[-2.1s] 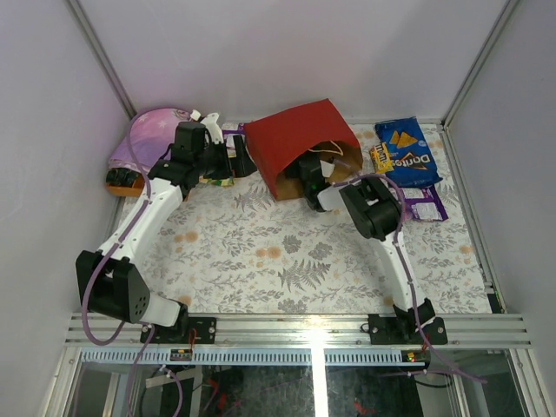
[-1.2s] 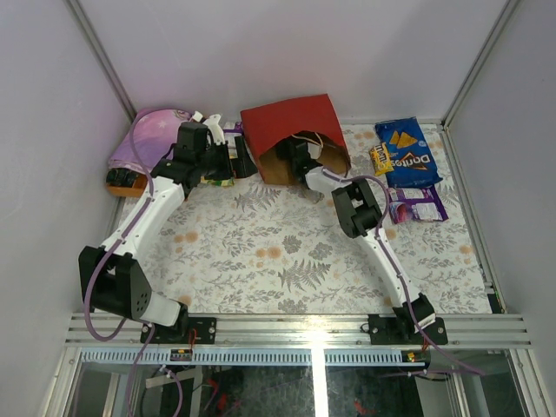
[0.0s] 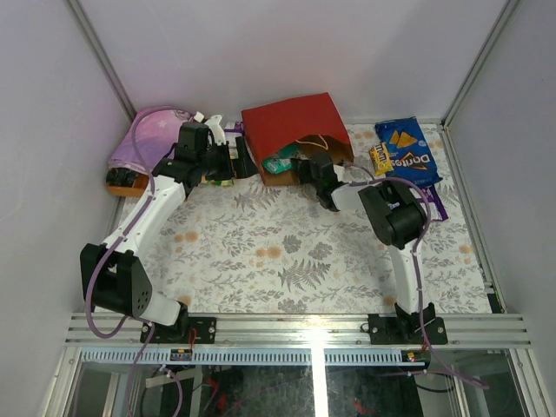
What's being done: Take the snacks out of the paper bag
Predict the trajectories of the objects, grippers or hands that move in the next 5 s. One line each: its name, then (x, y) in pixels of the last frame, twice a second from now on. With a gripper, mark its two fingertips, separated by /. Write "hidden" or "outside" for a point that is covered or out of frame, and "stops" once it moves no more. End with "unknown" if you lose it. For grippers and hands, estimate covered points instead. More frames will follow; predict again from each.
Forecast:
teal snack packet: (281, 158) (285, 192) (265, 222) (238, 222) (211, 214) (202, 212) stops
robot's left gripper: (234, 172)/(259, 170) (232, 171)/(258, 169) (219, 169)/(245, 165) (209, 161)/(237, 158) (207, 161)/(234, 155) (209, 160)/(235, 155) (211, 161)/(237, 155) (213, 163)/(239, 157) stops
robot's right gripper: (292, 159)/(292, 159) (307, 193)/(307, 193) (282, 216)/(282, 216) (249, 206)/(249, 206) (223, 203)/(223, 203) (216, 206)/(232, 214) (280, 226)/(298, 229) (283, 163)/(282, 176) (291, 132)/(287, 149) (316, 119)/(312, 139) (312, 112)/(308, 125)

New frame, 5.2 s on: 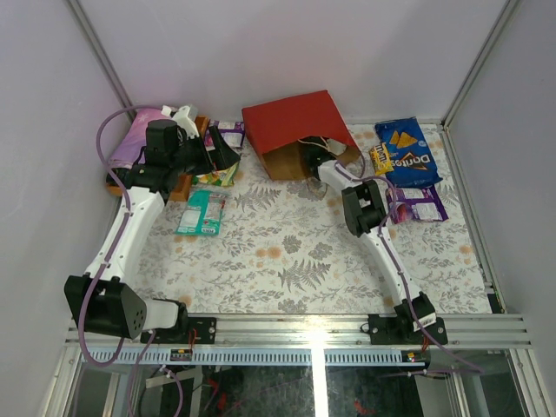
robot's left gripper: (216, 161)/(241, 156) (217, 162)/(241, 157) (217, 163)/(241, 158) (220, 166)/(243, 160) (221, 167)/(244, 161) (237, 175)/(263, 173) (260, 231)/(286, 232) (279, 219)/(301, 222) (285, 217)/(304, 220) (301, 216)/(305, 217) (297, 218)/(297, 218)
robot's right gripper: (310, 118)/(310, 119) (314, 138)/(314, 138) (296, 191)/(296, 191) (319, 199)/(330, 203) (320, 238)/(320, 238) (307, 221)/(321, 221) (322, 240)/(339, 241) (328, 262)/(337, 266) (328, 262)/(329, 263) (328, 261)/(328, 261) (332, 261)/(332, 261)

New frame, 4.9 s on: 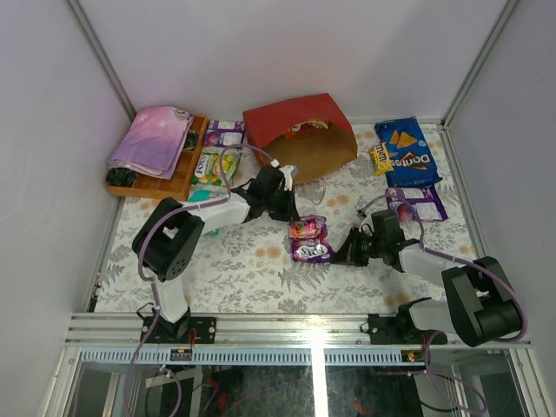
teal snack packet: (202, 212) (202, 212) (202, 212) (202, 212) (202, 212) (202, 212) (202, 212) (202, 212) (202, 212) (207, 210) (222, 209)
purple Fox's candy packet: (310, 239) (310, 237) (314, 229) (314, 228) (313, 228) (306, 226) (276, 216) (227, 190) (184, 179) (163, 226) (152, 219)
robot's left gripper: (300, 218)/(300, 218) (283, 227)/(283, 227) (267, 231)/(286, 228) (283, 216)/(295, 214) (290, 217)/(294, 216) (287, 216)/(287, 216) (260, 203)/(260, 203) (219, 179)/(219, 179) (152, 165)/(152, 165) (153, 230)/(153, 230) (131, 225)/(135, 209)
robot's right gripper: (331, 261)/(331, 261) (339, 242)/(339, 242) (341, 238)/(341, 238) (340, 239)/(340, 239) (339, 239)/(339, 239) (332, 231)/(347, 237) (337, 218)/(357, 225) (338, 217)/(359, 226) (336, 219)/(356, 228) (329, 220)/(346, 230) (327, 219)/(344, 229)

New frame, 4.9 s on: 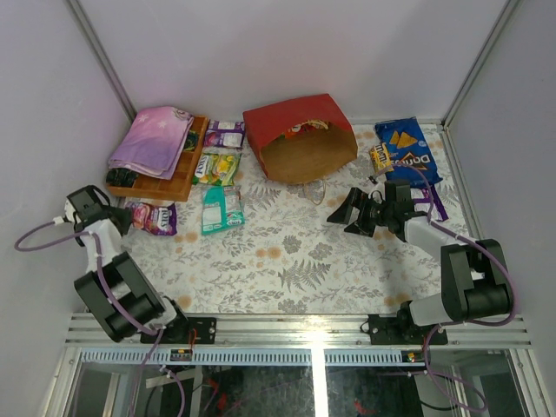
teal snack packet: (222, 209) (222, 209) (222, 209) (215, 208) (203, 208) stops
robot's left gripper: (132, 218)/(133, 214) (154, 204)/(170, 183) (231, 206)/(252, 199) (220, 211)/(239, 203) (206, 215)/(224, 205) (203, 184)/(230, 171) (213, 170)/(240, 161) (220, 169)/(245, 162) (224, 173)/(248, 166) stops
robot's right gripper: (328, 219)/(344, 229) (319, 223)/(337, 230) (317, 224)/(335, 230) (317, 224)/(336, 230) (317, 224)/(336, 230) (319, 209)/(338, 214) (315, 155)/(321, 171) (292, 139)/(290, 158) (296, 125)/(294, 146) (298, 111)/(298, 130) (304, 125)/(304, 126)

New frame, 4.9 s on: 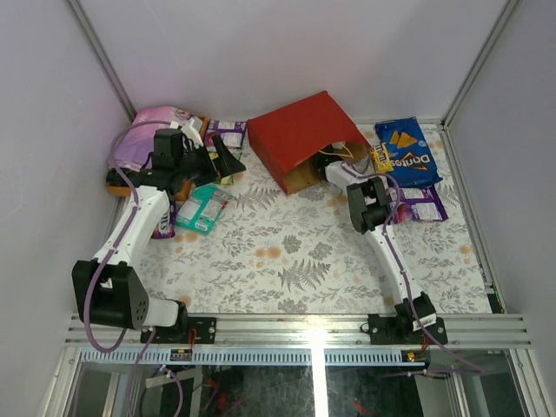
red paper bag: (307, 142) (319, 150) (321, 144) (320, 157) stops
orange Fox's candy packet: hidden hidden (300, 157) (324, 189) (298, 232) (290, 245) (288, 244) (291, 245) stops
robot's left gripper: (225, 175)/(246, 167) (225, 175)/(246, 167) (224, 176)/(245, 167) (224, 177)/(245, 168) (225, 179)/(247, 170) (280, 220)/(281, 220) (285, 248)/(285, 248) (271, 248)/(271, 248) (277, 232)/(300, 235) (276, 241)/(293, 243) (272, 246)/(284, 246)
robot's right gripper: (302, 124)/(302, 125) (316, 143)/(316, 143) (303, 167)/(303, 168) (342, 192)/(342, 193) (313, 243)/(333, 248) (307, 235)/(307, 235) (296, 257)/(296, 257) (288, 259)/(295, 259) (308, 222)/(329, 220) (338, 232)/(359, 238) (334, 232)/(355, 238)

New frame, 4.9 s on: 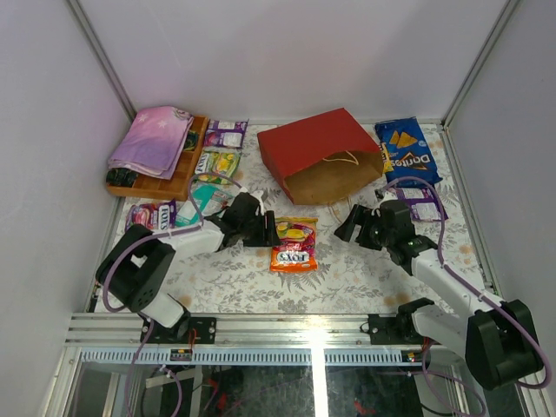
orange Fox's candy packet: (294, 245) (298, 244) (273, 232) (257, 230) (249, 228) (245, 225) stops
robot's left gripper: (270, 245)/(282, 245) (283, 248)/(285, 248) (261, 235)/(261, 235) (242, 236)/(242, 236) (232, 227)/(232, 227) (205, 222)/(226, 221) (202, 206)/(232, 202) (216, 196)/(246, 194) stops
robot's right gripper: (335, 232)/(355, 238) (333, 232)/(353, 238) (331, 234)/(350, 240) (327, 235)/(346, 241) (325, 233)/(343, 238) (324, 219)/(342, 227) (322, 195)/(332, 209) (317, 176)/(317, 192) (295, 149)/(294, 163) (290, 152)/(290, 159) (289, 153)/(289, 153)

